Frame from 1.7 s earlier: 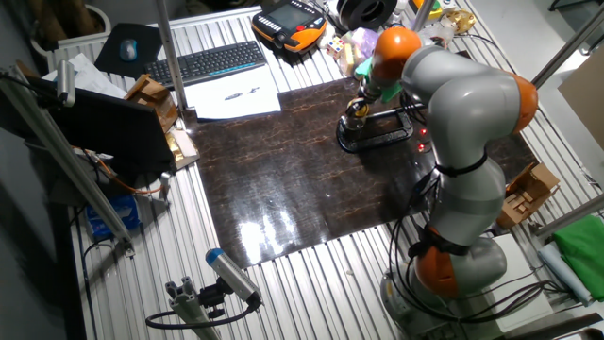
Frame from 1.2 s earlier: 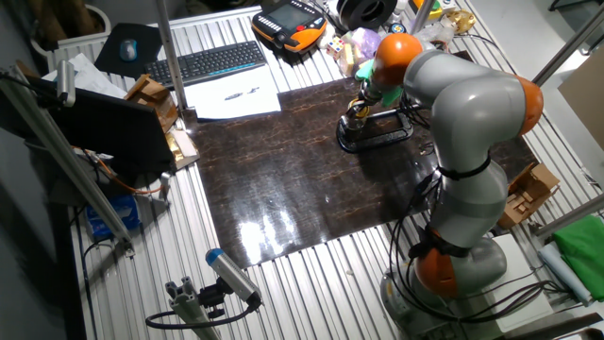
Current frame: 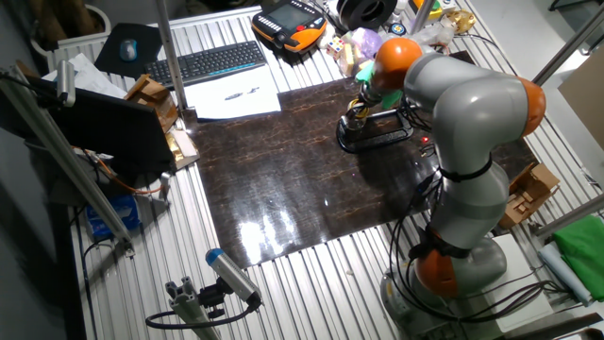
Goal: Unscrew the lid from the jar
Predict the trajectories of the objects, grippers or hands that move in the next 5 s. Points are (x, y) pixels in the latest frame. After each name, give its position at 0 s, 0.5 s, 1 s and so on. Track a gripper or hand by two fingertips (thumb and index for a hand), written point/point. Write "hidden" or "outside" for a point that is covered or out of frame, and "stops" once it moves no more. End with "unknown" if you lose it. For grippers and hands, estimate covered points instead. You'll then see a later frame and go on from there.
yellow jar lid: (359, 110) (359, 110) (359, 110) (359, 110) (359, 110) (359, 109) (356, 110) (345, 113) (332, 118) (325, 124) (321, 129)
gripper: (348, 116)/(361, 103) (347, 116)/(361, 104) (347, 116)/(361, 104) (347, 116)/(362, 104) (347, 115)/(363, 104) (349, 114)/(365, 103) (346, 112)/(363, 103) (334, 114)/(353, 108) (321, 117)/(341, 114) (312, 122)/(333, 122) (310, 125)/(330, 128)

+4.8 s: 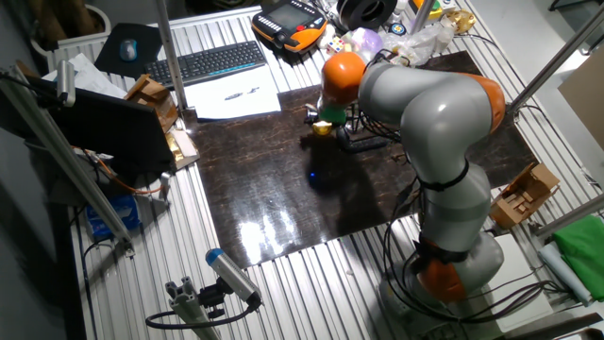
human hand: outside outside outside outside outside outside (240, 10)/(233, 19) (236, 23)/(233, 32) (239, 33)/(238, 43) (246, 35)/(247, 46) (244, 36)/(246, 46)
gripper: (310, 125)/(331, 127) (309, 127)/(330, 131) (309, 128)/(330, 133) (309, 126)/(331, 133) (314, 121)/(329, 125) (327, 114)/(332, 116) (344, 106)/(344, 106) (350, 105)/(350, 105) (356, 104)/(356, 104) stops

